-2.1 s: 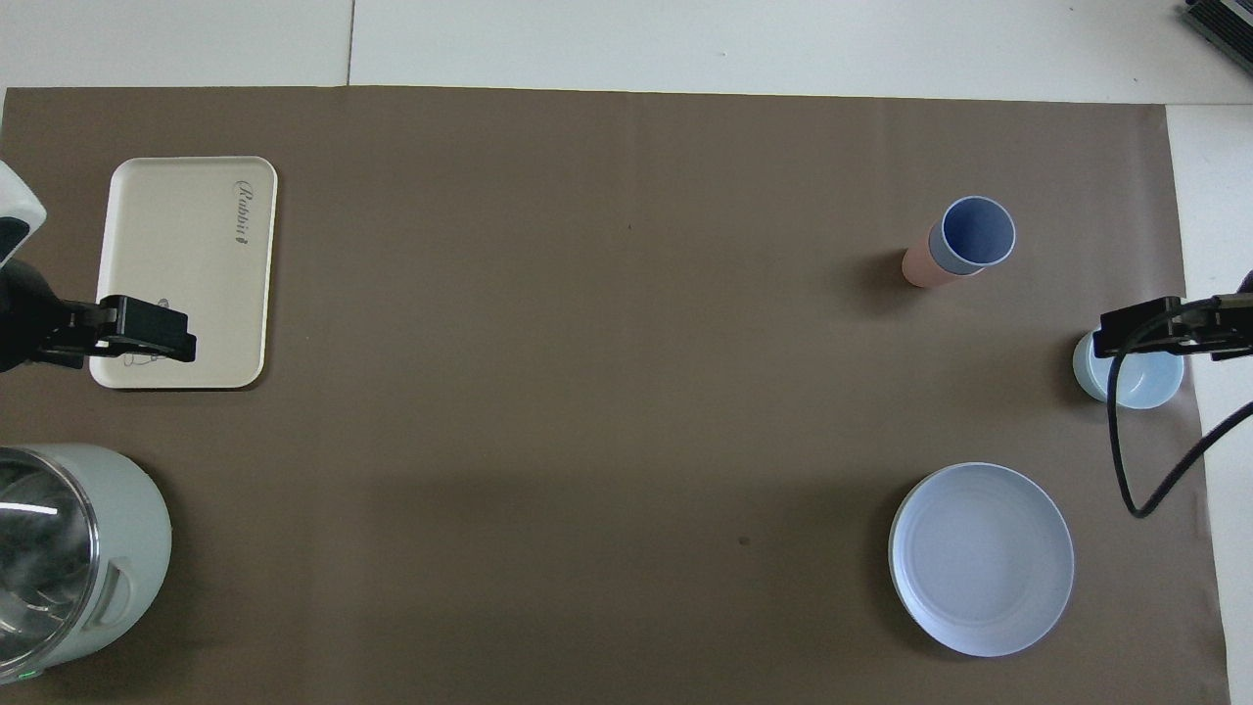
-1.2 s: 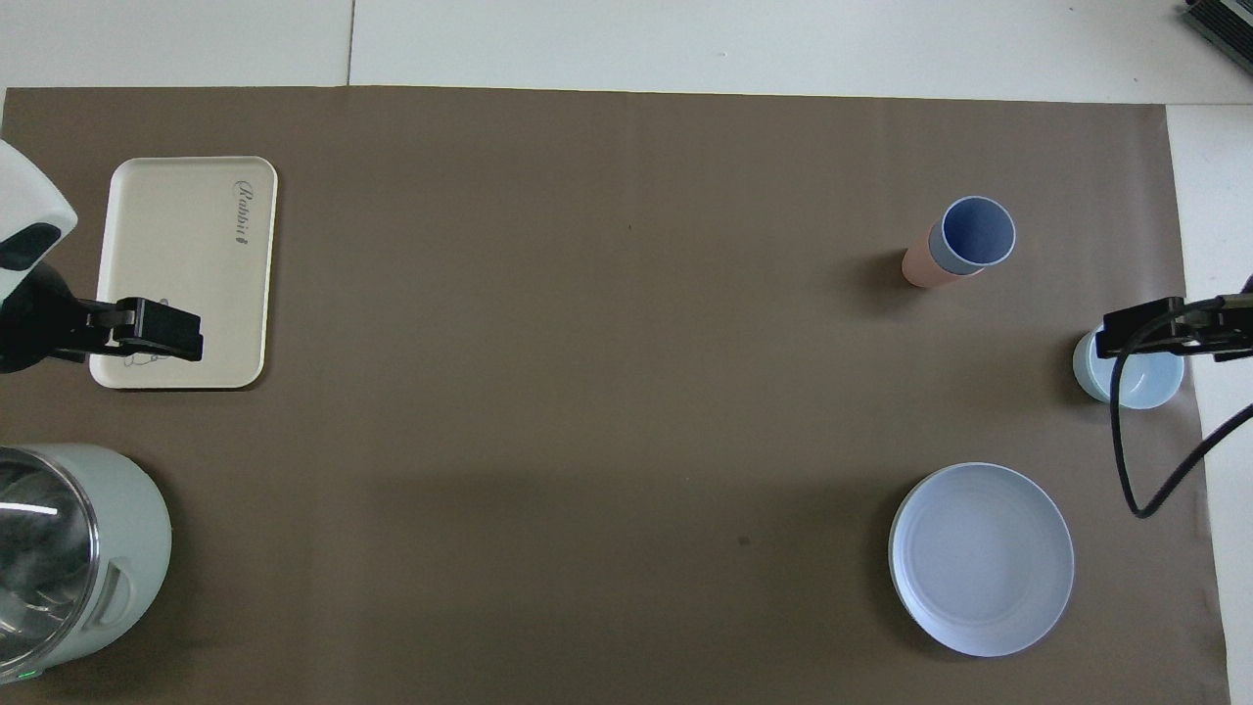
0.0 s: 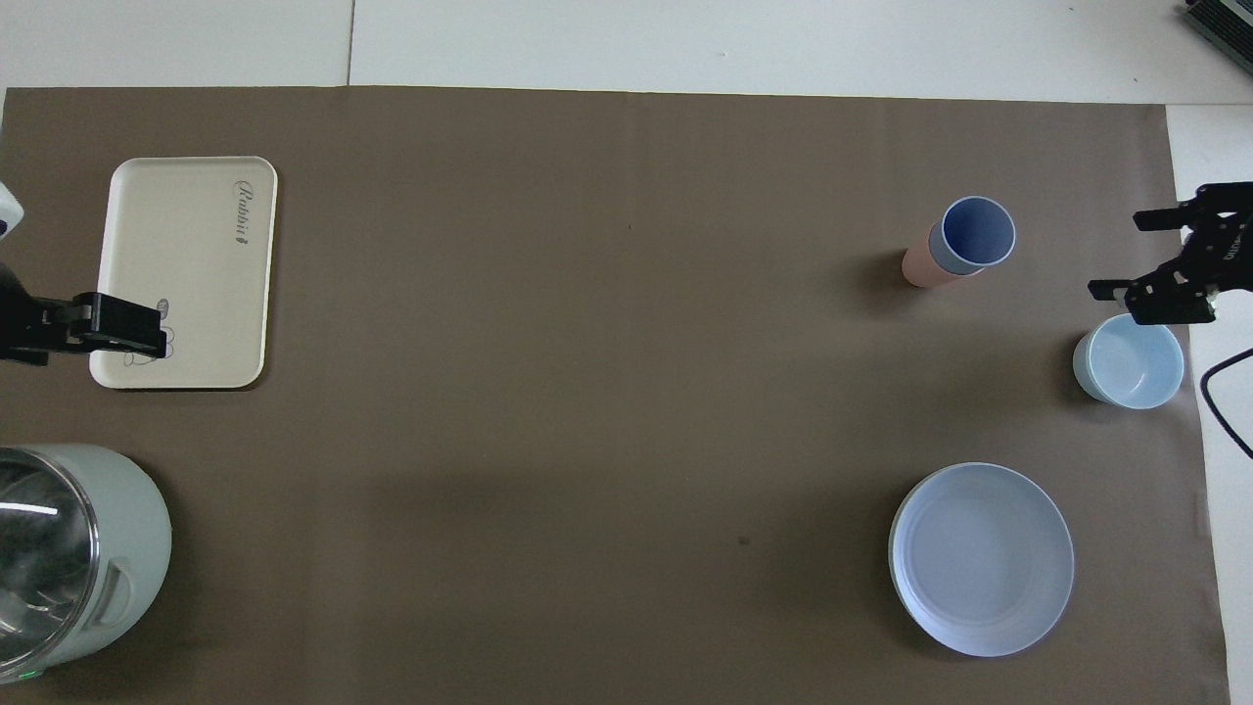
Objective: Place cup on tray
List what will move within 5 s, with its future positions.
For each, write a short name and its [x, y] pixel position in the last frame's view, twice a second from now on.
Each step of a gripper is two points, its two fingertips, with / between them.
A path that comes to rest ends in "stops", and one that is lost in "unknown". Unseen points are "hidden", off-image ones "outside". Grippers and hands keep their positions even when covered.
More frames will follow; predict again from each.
blue ribbed cup: [963, 239] [963, 239] [963, 239] [963, 239] [963, 239] [963, 239] [959, 234] [961, 232] [970, 187] [909, 158] [866, 158]
pink cup: [946, 251] [946, 251] [946, 251] [946, 251] [946, 251] [946, 251] [943, 248] [946, 244] [960, 205] [901, 185] [866, 188]
robot's left gripper: [153, 344]/[41, 352] [153, 344]/[41, 352] [153, 344]/[41, 352] [153, 344]/[41, 352] [153, 344]/[41, 352] [153, 344]/[41, 352] [153, 344]/[41, 352] [157, 344]/[45, 351] [164, 335]/[52, 342] [313, 265]/[221, 284] [503, 174]/[428, 217]
robot's right gripper: [1141, 223]/[1097, 287] [1063, 223]/[1036, 284] [1008, 229]/[986, 286] [979, 227]/[958, 284] [964, 224]/[943, 280] [952, 226]/[930, 282] [940, 223]/[918, 278] [942, 223]/[921, 271] [948, 189]/[923, 239] [900, 167]/[864, 215] [886, 176]/[839, 223]

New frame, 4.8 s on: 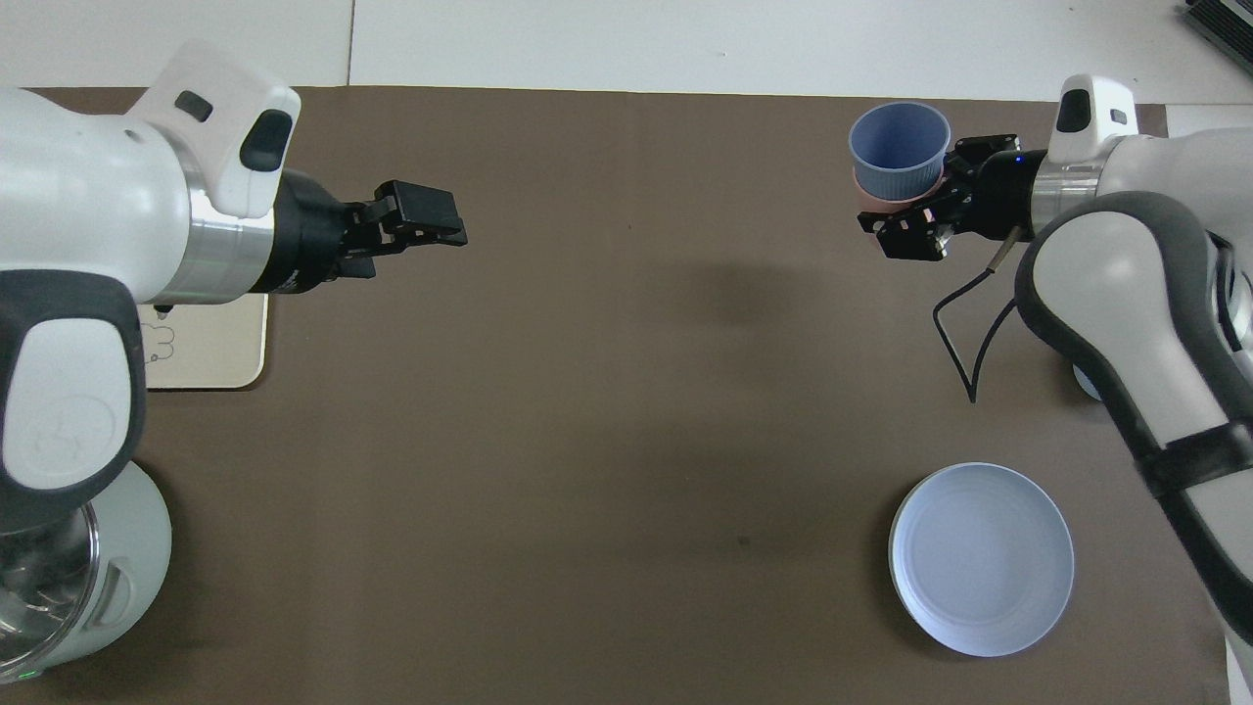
blue ribbed cup: [899, 155] [821, 163] [741, 191] [704, 213] [699, 217] [702, 213] [694, 191] [628, 147] [242, 122] [193, 192] [170, 239]
pink cup: [895, 184] [825, 194] [752, 222] [717, 243] [713, 247] [715, 244] [719, 239] [720, 237] [810, 186] [898, 189] [949, 190]
robot's left gripper: [450, 232]/[366, 263] [593, 133]/[529, 183] [663, 141]/[607, 185] [652, 163]/[603, 197] [658, 191]/[617, 218] [675, 223]/[665, 230] [666, 203]/[660, 207] [494, 131]/[489, 136] [192, 118]/[186, 120] [129, 198]/[123, 199] [137, 236]/[132, 237]
robot's right gripper: [906, 171]/[864, 219] [831, 184]/[777, 229] [745, 226]/[687, 267] [743, 230]/[685, 271] [744, 232]/[686, 272] [746, 230]/[688, 271] [753, 225]/[694, 265] [754, 224]/[696, 265] [832, 174]/[777, 216] [936, 162]/[894, 202] [941, 169]/[911, 210]

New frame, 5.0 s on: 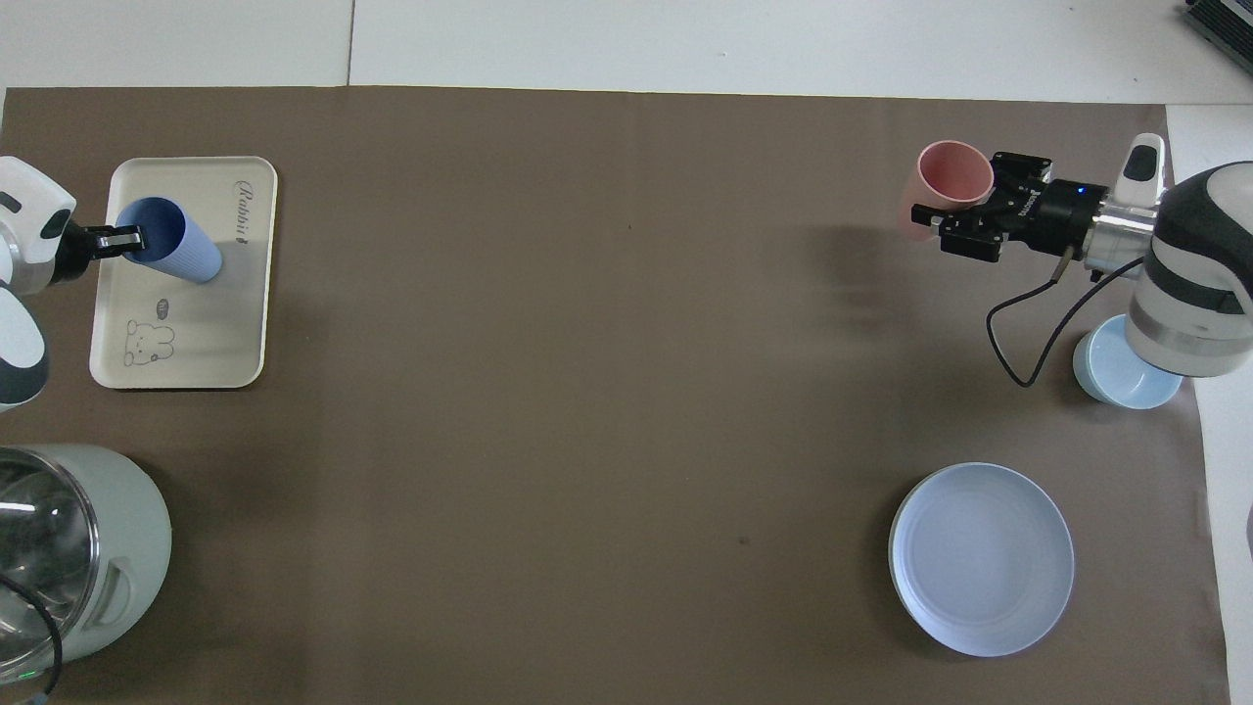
pink cup: [950, 190] [944, 204] [939, 216] [938, 228] stops
robot's left gripper: [137, 236]/[132, 237] [155, 210]/[104, 219] [157, 197]/[74, 205] [222, 239]/[115, 241] [203, 327]/[86, 327] [179, 328]/[63, 333] stops
robot's right gripper: [941, 169]/[911, 210] [943, 177]/[919, 223] [938, 197]/[915, 245] [933, 208]/[910, 256] [940, 208]/[913, 264] [941, 200]/[917, 260] [984, 164]/[955, 227] [1014, 160]/[961, 215] [1088, 204]/[1002, 234] [1227, 307]/[1119, 307] [1246, 342]/[1137, 334]

